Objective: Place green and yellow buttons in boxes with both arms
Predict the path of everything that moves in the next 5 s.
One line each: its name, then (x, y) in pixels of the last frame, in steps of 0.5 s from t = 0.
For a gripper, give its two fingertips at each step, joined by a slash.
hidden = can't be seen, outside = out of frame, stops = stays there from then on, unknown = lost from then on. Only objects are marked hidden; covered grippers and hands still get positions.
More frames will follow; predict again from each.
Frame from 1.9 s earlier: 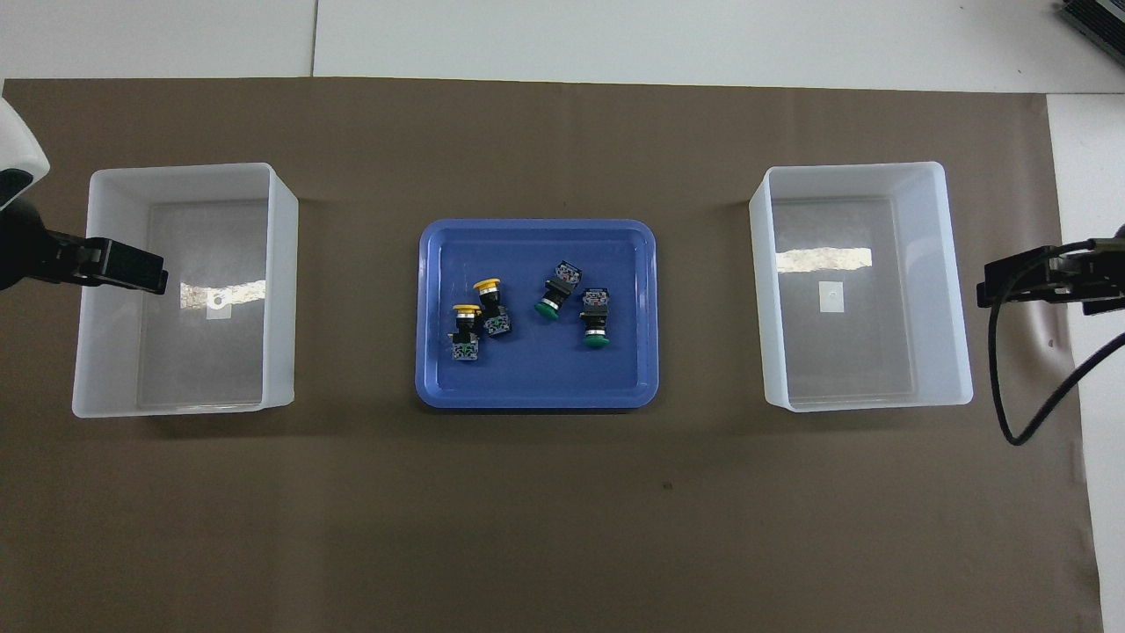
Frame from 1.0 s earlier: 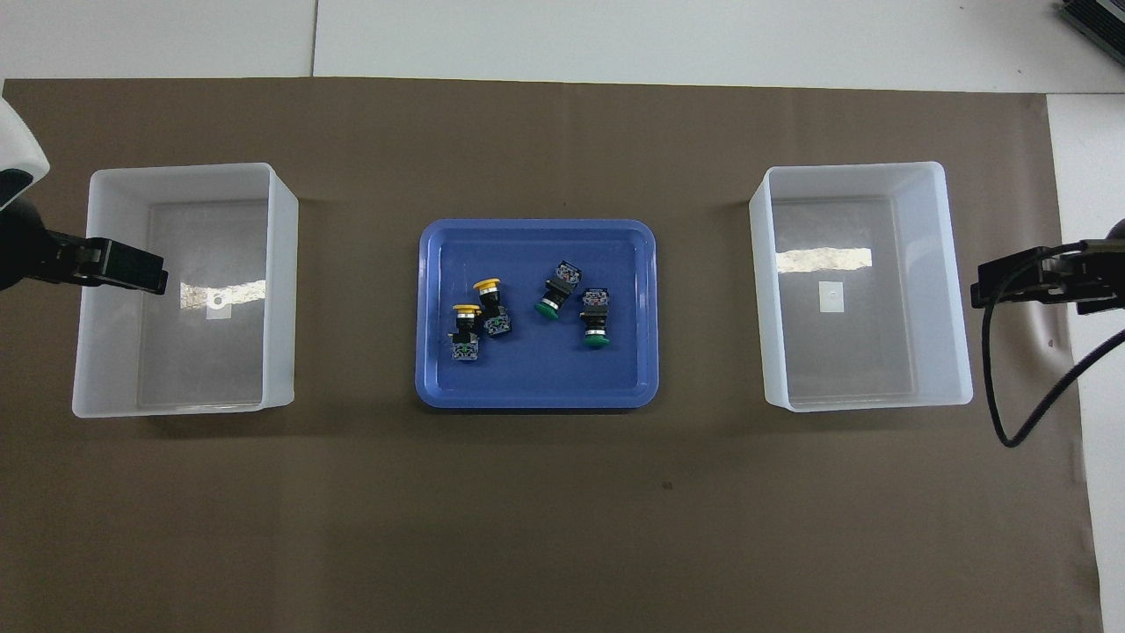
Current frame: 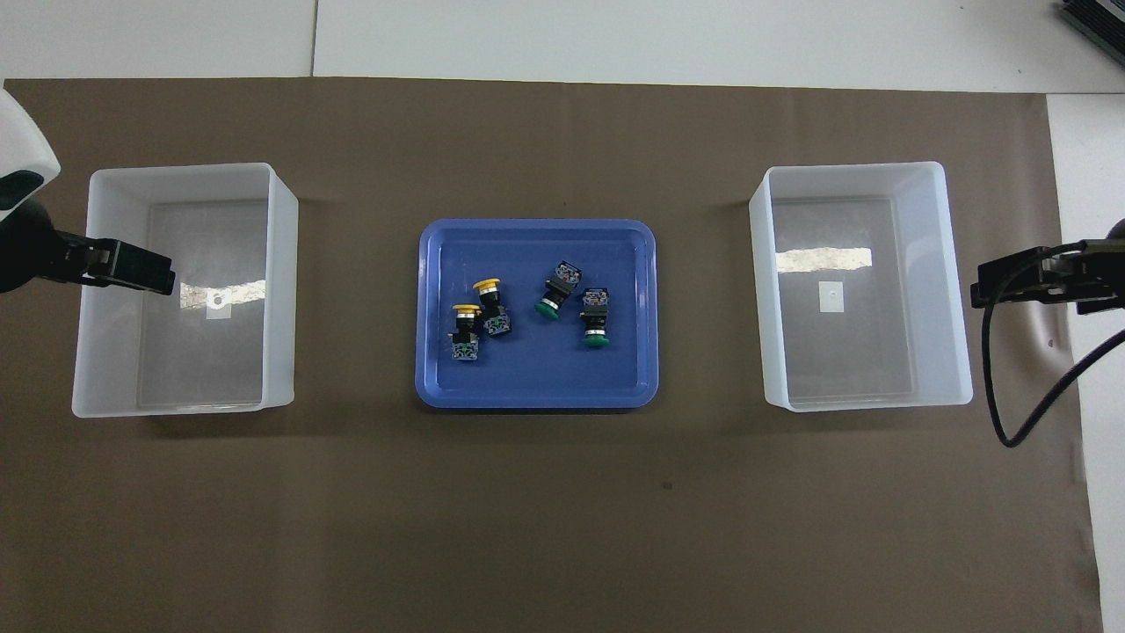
yellow push button: (466, 332) (466, 332) (466, 332) (466, 332) (466, 332) hidden (461, 324) (442, 294) (322, 243) (214, 220) (171, 217)
robot's left gripper: (165, 277)/(67, 266) (180, 249)/(83, 238) (277, 255)/(191, 238) (399, 271)/(326, 261) (459, 308)/(393, 293) (497, 345)/(437, 326) (506, 359)/(453, 342) (462, 321)/(436, 315) (332, 268)/(302, 260) (224, 248)/(191, 244) (186, 243)/(154, 241)
robot's right gripper: (1081, 301)/(981, 296) (1081, 301)/(981, 296) (1081, 301)/(981, 296) (1081, 301)/(981, 296) (1081, 301)/(981, 296) (1088, 301)/(988, 295) (1000, 267)/(911, 261) (831, 250)/(758, 244) (683, 269)/(618, 267) (651, 297)/(590, 299) (626, 316)/(580, 320)

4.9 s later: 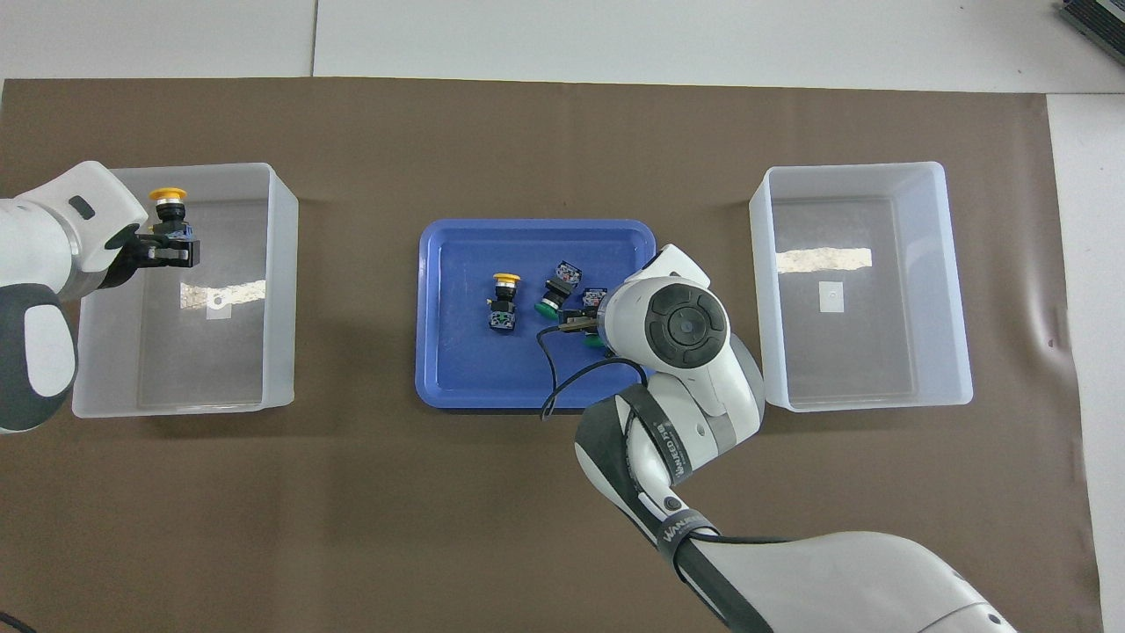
yellow push button: (172, 216) (165, 224) (190, 230) (212, 230) (219, 232) hidden (220, 232) stops
yellow push button: (503, 301) (503, 301) (503, 301) (503, 301) (503, 301) (503, 301) (503, 301) hidden hidden hidden (309, 229)
green push button: (596, 318) (600, 312) (698, 256) (883, 229) (878, 236) (859, 245) (851, 248) (851, 248) hidden hidden (851, 248)
robot's left gripper: (191, 243)/(159, 241) (186, 247)/(156, 246) (209, 253)/(181, 253) (228, 251)/(202, 250) (236, 221)/(177, 218) (300, 213)/(229, 205) (445, 260)/(380, 248) (516, 307)/(456, 294) (524, 318)/(481, 308) (478, 289)/(451, 285) (308, 240)/(277, 239)
robot's right gripper: (634, 313)/(581, 316) (611, 318)/(590, 320) (716, 265)/(691, 263) (893, 241)/(868, 241) (890, 247)/(868, 247) (869, 253)/(846, 252) (900, 242)/(839, 239) (940, 229)/(870, 227) (887, 244)/(813, 236) (773, 260)/(703, 242) (664, 274)/(603, 249)

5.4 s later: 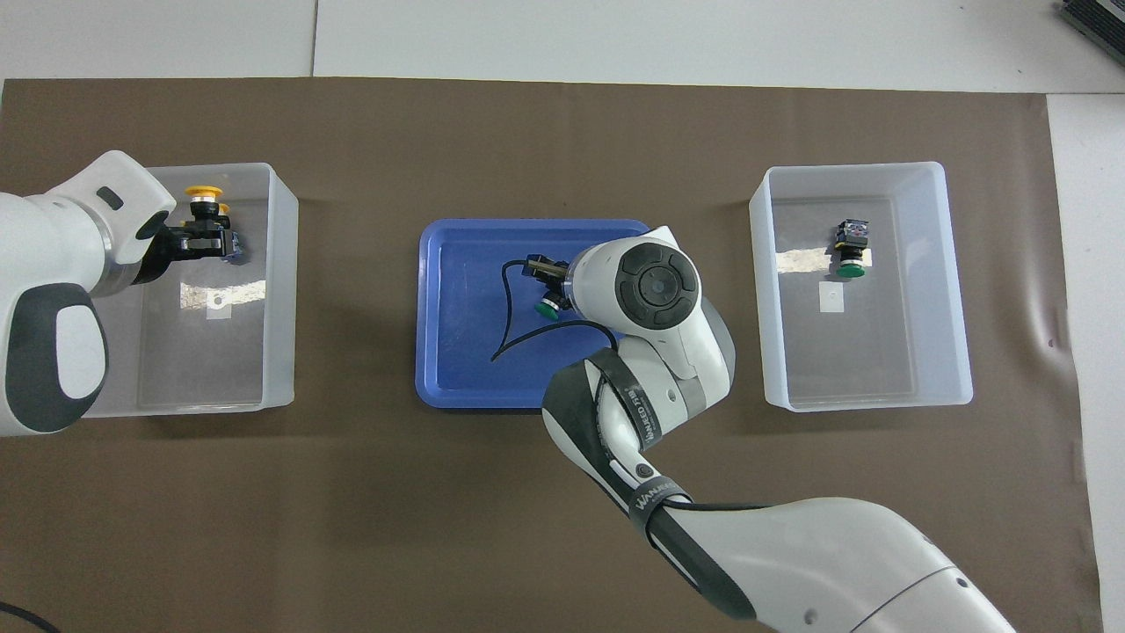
yellow push button: (206, 216) (182, 257) (205, 278) (224, 286) stops
green push button: (557, 290) (557, 290) (560, 292) (619, 260) (726, 268) (840, 285) (833, 303) (828, 310) stops
robot's left gripper: (226, 235)/(195, 236) (202, 273)/(172, 277) (227, 293)/(200, 299) (243, 287)/(204, 296) (237, 255)/(171, 262) (256, 265)/(182, 263) (211, 253)/(121, 244) (167, 256)/(68, 247) (171, 287)/(75, 278) (144, 290)/(48, 277) (143, 288)/(46, 279)
robot's right gripper: (605, 292)/(547, 272) (593, 297)/(539, 279) (577, 294)/(550, 285) (621, 265)/(591, 254) (825, 234)/(791, 230) (867, 281)/(837, 283) (846, 303)/(817, 304) (867, 289)/(807, 290) (933, 264)/(860, 260) (1018, 270)/(929, 264) (1116, 309)/(1013, 297)

